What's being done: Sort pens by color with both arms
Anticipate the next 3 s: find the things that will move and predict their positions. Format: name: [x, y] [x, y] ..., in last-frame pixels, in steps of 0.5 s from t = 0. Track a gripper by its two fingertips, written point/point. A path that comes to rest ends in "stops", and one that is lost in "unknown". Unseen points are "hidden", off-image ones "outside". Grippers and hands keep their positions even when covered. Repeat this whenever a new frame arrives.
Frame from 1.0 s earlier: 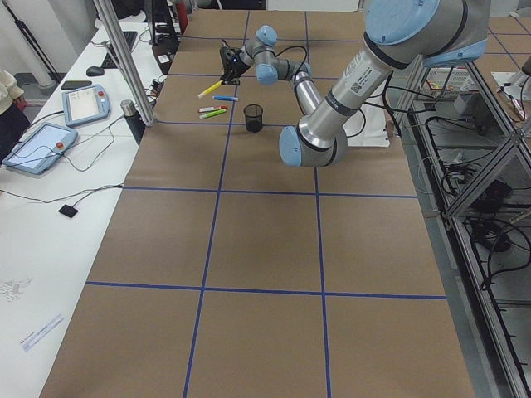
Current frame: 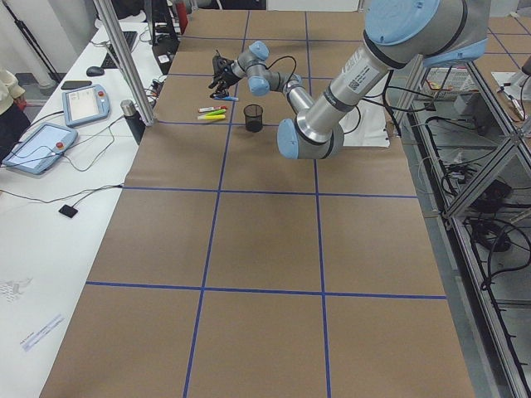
robot's left gripper: [211, 97]/[210, 89] [210, 95]/[210, 78] [210, 109]/[211, 93] [206, 136]/[209, 119] [185, 184]/[193, 164] [169, 247]/[181, 222] [172, 301]/[185, 270]

